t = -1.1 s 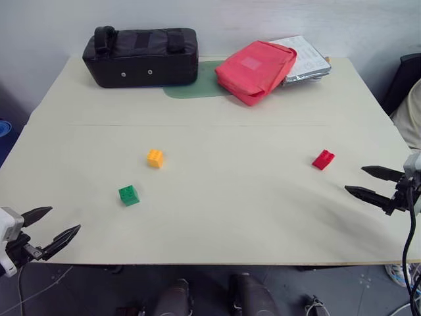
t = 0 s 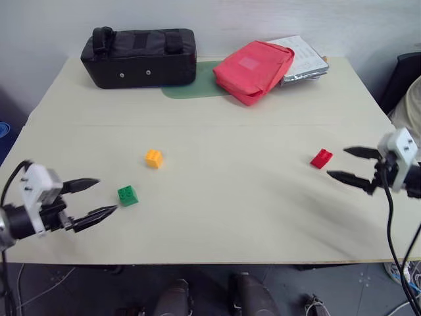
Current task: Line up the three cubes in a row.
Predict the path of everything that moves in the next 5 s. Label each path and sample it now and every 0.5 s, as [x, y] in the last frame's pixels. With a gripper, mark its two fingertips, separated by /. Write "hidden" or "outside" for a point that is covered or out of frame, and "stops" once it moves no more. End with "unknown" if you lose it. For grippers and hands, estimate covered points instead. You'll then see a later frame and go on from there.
red cube: [322, 159] [322, 157] [323, 157] [298, 181] [278, 219] [274, 222] stops
left gripper: [100, 180]/[118, 207] [163, 171]/[164, 211] [172, 169]/[170, 211] [185, 184]/[176, 228] [194, 198]/[180, 243] [195, 195]/[182, 240] [176, 193]/[170, 233] [118, 187]/[130, 216] [105, 180]/[122, 206] [128, 181]/[134, 206] [145, 190]/[148, 207]
right gripper: [343, 149]/[326, 172] [328, 139]/[310, 157] [318, 150]/[308, 161] [287, 174]/[287, 188] [267, 212]/[269, 228] [263, 214]/[265, 230] [263, 204]/[268, 240] [267, 181]/[273, 219] [269, 169]/[274, 209] [263, 173]/[270, 216] [263, 176]/[269, 218]

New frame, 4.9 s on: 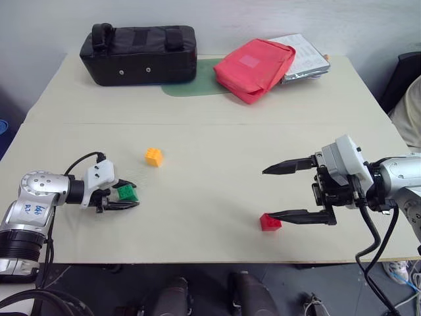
green cube: [128, 194] [170, 207] [206, 219] [219, 225] [223, 223] stops
yellow cube: [154, 157] [159, 156] [160, 155] [161, 155] [164, 155] [164, 155] [160, 155] [163, 155] [164, 155] [164, 156] [161, 171]
left gripper: [137, 186]/[140, 203] [180, 203]/[178, 219] [214, 215]/[212, 231] [225, 221]/[225, 236] [229, 218]/[230, 232] [217, 207]/[218, 239] [126, 206]/[141, 230] [132, 162]/[156, 177] [157, 147]/[181, 156] [159, 149]/[177, 155] [161, 166]/[173, 174]
right gripper: [262, 172]/[268, 215] [270, 191]/[275, 232] [278, 203]/[284, 244] [280, 208]/[286, 249] [280, 207]/[285, 248] [279, 205]/[284, 246] [272, 171]/[274, 209] [271, 166]/[271, 202] [269, 161]/[267, 197] [268, 160]/[265, 196] [268, 171]/[267, 208]

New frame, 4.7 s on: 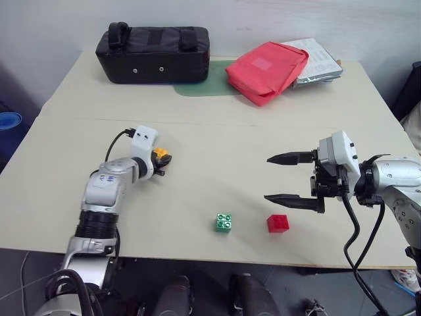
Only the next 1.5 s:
yellow cube: [160, 156] [162, 181] [165, 206] [166, 217]
left gripper: [155, 150]/[172, 155] [165, 177]/[174, 186] [175, 203]/[176, 217] [180, 215]/[176, 230]
right gripper: [266, 161]/[264, 196] [268, 178]/[269, 215] [270, 196]/[274, 235] [271, 203]/[276, 242]

